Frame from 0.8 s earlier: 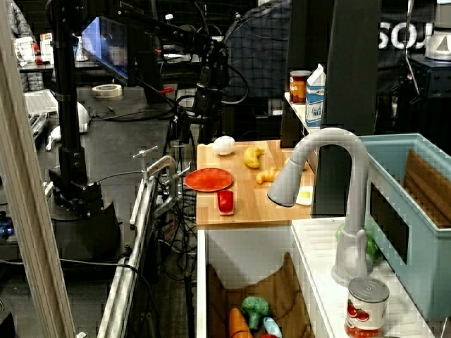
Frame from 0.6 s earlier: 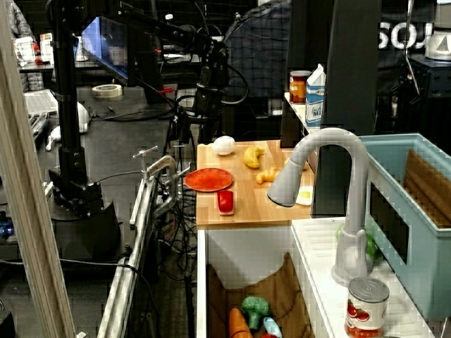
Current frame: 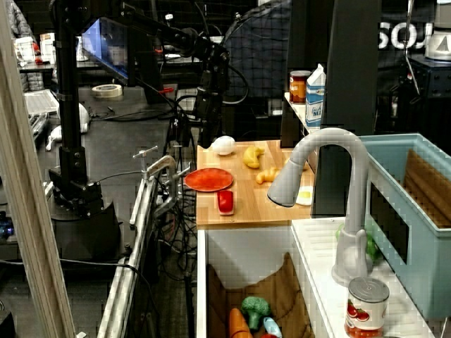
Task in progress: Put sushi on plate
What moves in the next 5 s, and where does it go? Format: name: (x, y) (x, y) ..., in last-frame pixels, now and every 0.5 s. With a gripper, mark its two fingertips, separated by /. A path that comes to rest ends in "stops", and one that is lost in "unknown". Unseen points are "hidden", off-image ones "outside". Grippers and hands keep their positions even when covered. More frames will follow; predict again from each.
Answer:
black robot gripper: (185, 146)/(204, 148) (190, 157)/(211, 158) (195, 169)/(218, 167) (200, 180)/(226, 176) (205, 182)/(232, 178) (203, 186)/(232, 184) (206, 189)/(235, 188) (212, 199)/(242, 198) (209, 203)/(239, 203) (211, 207)/(237, 207) (214, 211)/(236, 211)

